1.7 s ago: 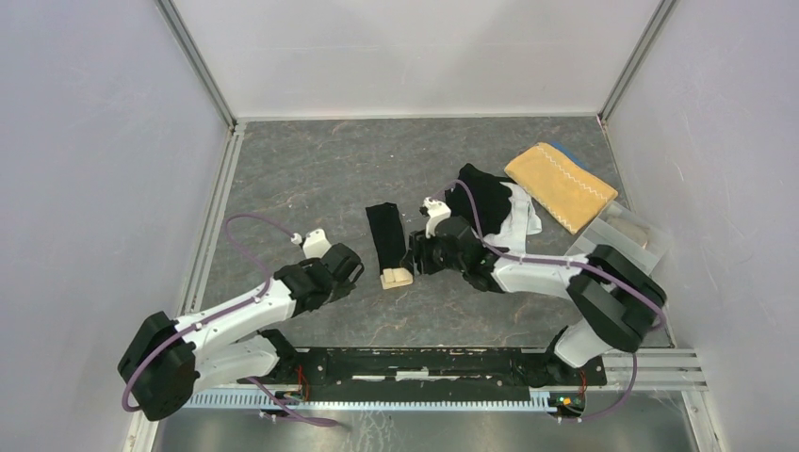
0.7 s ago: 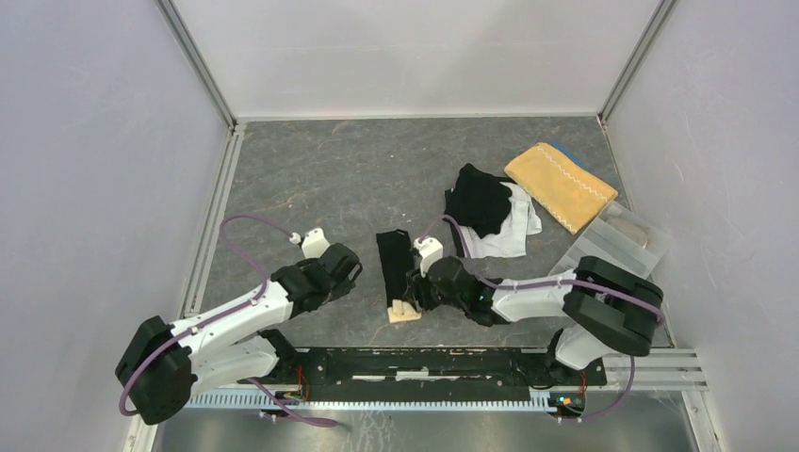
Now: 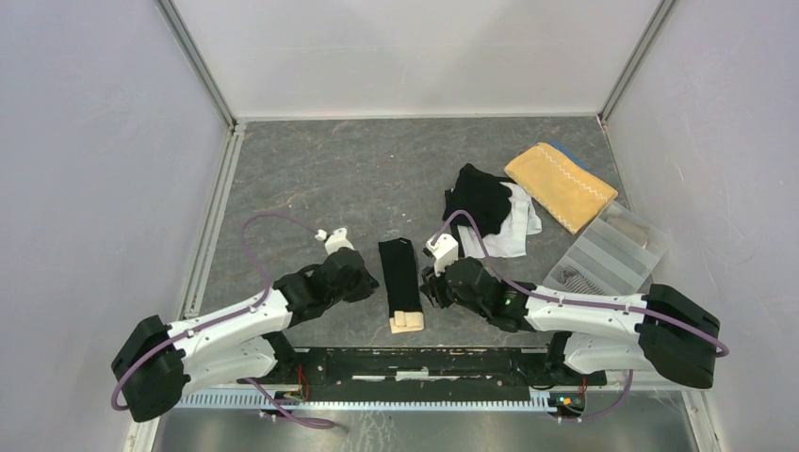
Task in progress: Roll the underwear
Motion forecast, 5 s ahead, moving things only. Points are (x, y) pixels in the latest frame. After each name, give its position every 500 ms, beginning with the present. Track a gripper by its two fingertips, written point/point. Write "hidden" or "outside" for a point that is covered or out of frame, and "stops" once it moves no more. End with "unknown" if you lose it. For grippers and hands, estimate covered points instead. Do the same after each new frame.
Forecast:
black underwear with beige waistband: (401, 285) (401, 285) (399, 282) (396, 275) (392, 267) stops
robot's left gripper: (377, 283)/(377, 283) (383, 308)/(395, 306) (385, 320)/(399, 317) (393, 313)/(398, 311) (380, 300)/(382, 300) (368, 307)/(373, 306) (363, 305)/(377, 302) (368, 305)/(382, 302) (375, 302)/(381, 301) stops
robot's right gripper: (420, 286)/(429, 279) (436, 283)/(456, 270) (444, 289)/(465, 275) (444, 292)/(463, 278) (438, 296)/(455, 278) (427, 265)/(447, 238) (422, 298)/(423, 269) (423, 324)/(413, 302) (414, 327)/(402, 308) (398, 321)/(386, 306) (393, 313)/(384, 303)

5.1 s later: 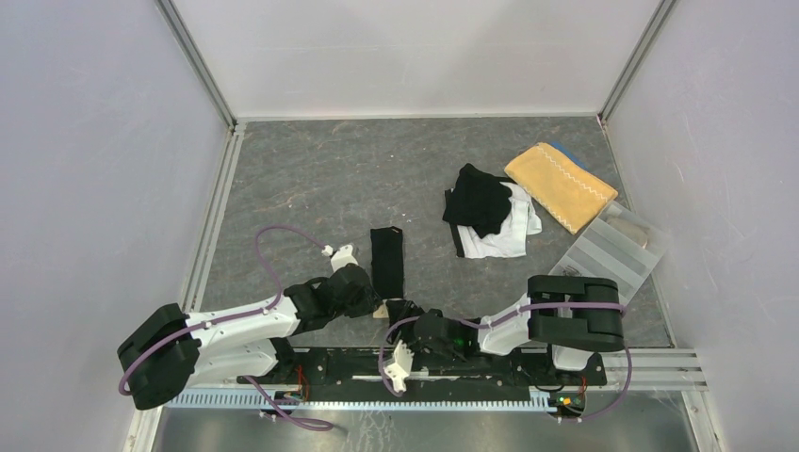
black underwear with beige waistband: (388, 272) (392, 276) (396, 281) (399, 290) (400, 299) (401, 294) (403, 287) stops
robot's left gripper: (375, 303)/(380, 301) (375, 303)/(381, 301) (363, 304)/(379, 300) (357, 288)/(372, 283) (361, 292)/(373, 289) (363, 294)/(375, 290) (371, 294)/(381, 292) (379, 295)/(386, 294) (383, 300)/(389, 300) (381, 298)/(396, 299) (381, 310)/(396, 313)
robot's right gripper: (393, 314)/(385, 304) (387, 307)/(384, 302) (395, 306)/(394, 305) (396, 327)/(395, 326) (400, 338)/(400, 336) (399, 329)/(399, 328) (395, 317)/(396, 317) (399, 311)/(400, 310) stops

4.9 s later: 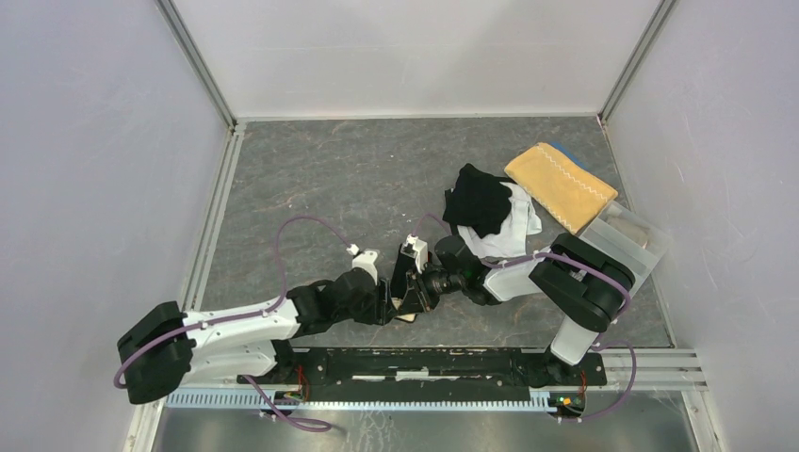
black underwear with beige waistband: (406, 282) (406, 282) (408, 281) (412, 278) (413, 277) (413, 277) (414, 277) (418, 277) stops
robot's left gripper: (381, 309)/(396, 312) (383, 304)/(395, 306) (390, 302)/(397, 303) (396, 298)/(401, 299) (397, 297)/(402, 298) (398, 297)/(402, 298) (397, 297)/(404, 298) (395, 297)/(406, 298) (403, 294)/(410, 295) stops
robot's right gripper: (400, 311)/(401, 309) (400, 311)/(401, 309) (400, 311)/(402, 308) (409, 307)/(413, 303) (413, 307)/(419, 301) (411, 304)/(418, 298) (419, 295)/(419, 295) (424, 297)/(424, 297) (432, 282)/(441, 273) (446, 230)/(471, 207) (435, 292)/(445, 263)

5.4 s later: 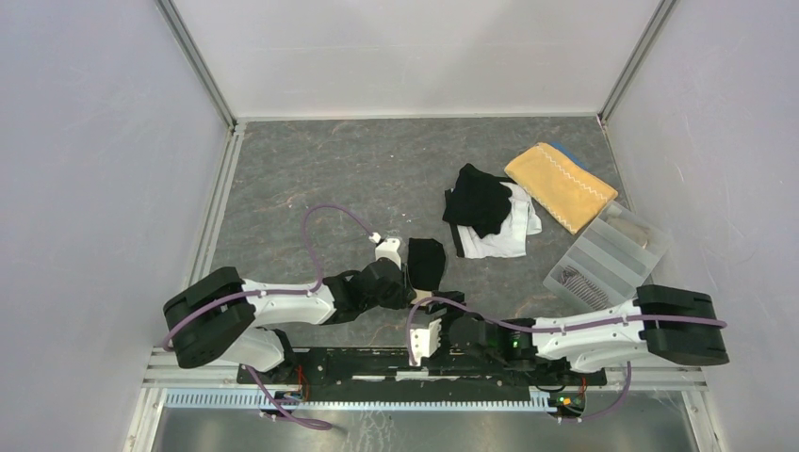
black underwear with beige waistband: (426, 273) (427, 273) (423, 271) (415, 278) (406, 289) (400, 294) (397, 295) (390, 292) (388, 285) (387, 278) (388, 277)
robot's left gripper: (408, 294)/(414, 294) (410, 293)/(416, 294) (411, 293)/(416, 294) (399, 296)/(407, 297) (376, 293)/(392, 294) (375, 297)/(391, 298) (372, 302)/(385, 303) (370, 304)/(382, 305) (364, 299)/(375, 299) (360, 291)/(373, 290) (356, 290)/(376, 286)
robot's right gripper: (430, 320)/(430, 294) (427, 317)/(426, 296) (429, 305)/(429, 299) (423, 308)/(423, 308) (413, 319)/(413, 319) (405, 322)/(405, 322) (407, 322)/(407, 322) (401, 313)/(401, 313) (396, 304)/(396, 304) (392, 295)/(392, 295) (392, 295)/(392, 295)

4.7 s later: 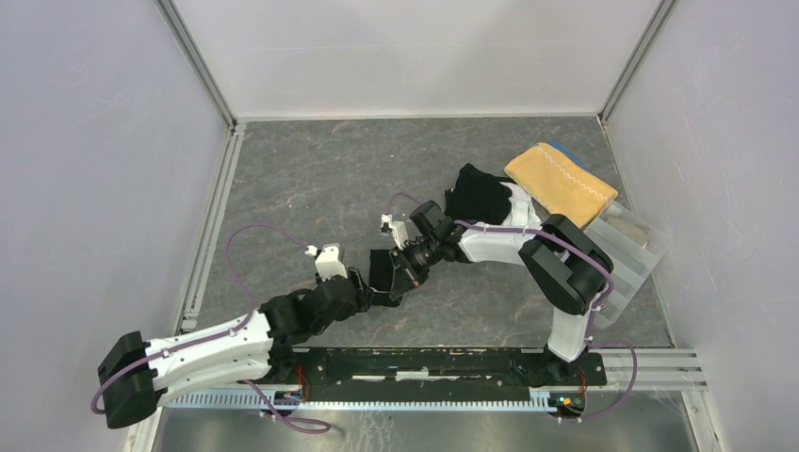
robot's left gripper: (354, 292)/(371, 290) (361, 293)/(375, 290) (372, 289)/(374, 289) (374, 290)/(374, 290) (374, 291)/(374, 291) (375, 291)/(375, 291) (375, 290)/(375, 290) (374, 290)/(374, 290) (361, 286)/(370, 282) (354, 289)/(363, 285) (354, 289)/(363, 286)
robot's right gripper: (392, 295)/(392, 295) (393, 295)/(393, 295) (394, 294)/(394, 294) (393, 289)/(397, 273) (401, 307)/(402, 282) (390, 311)/(388, 288) (389, 305)/(387, 290) (390, 295)/(390, 295) (394, 310)/(394, 310) (392, 313)/(392, 313) (395, 304)/(395, 304)

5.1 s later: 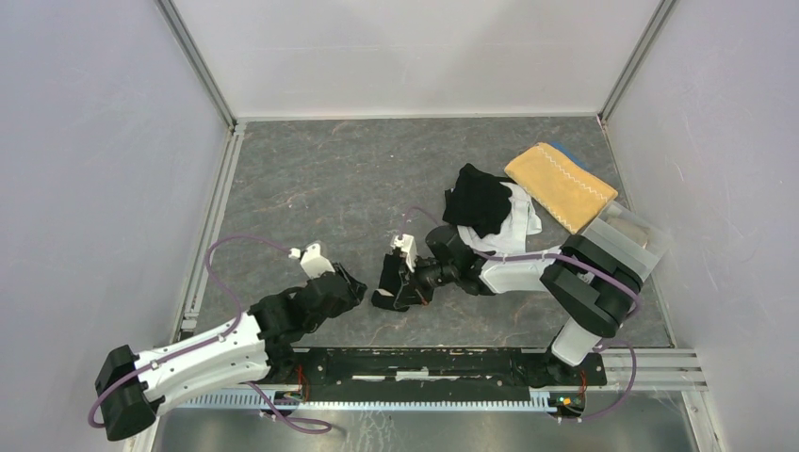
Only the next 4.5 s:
robot's left gripper: (356, 289)/(364, 286) (365, 287)/(374, 284) (369, 281)/(385, 277) (375, 278)/(392, 275) (387, 269)/(401, 267) (392, 273)/(399, 273) (396, 273)/(396, 273) stops
robot's right gripper: (396, 301)/(396, 301) (404, 292)/(404, 292) (411, 286)/(411, 286) (411, 284)/(411, 284) (411, 283)/(411, 283) (411, 283)/(412, 283) (410, 283)/(415, 279) (412, 270)/(415, 267) (415, 267)/(415, 267) (417, 266)/(417, 266)

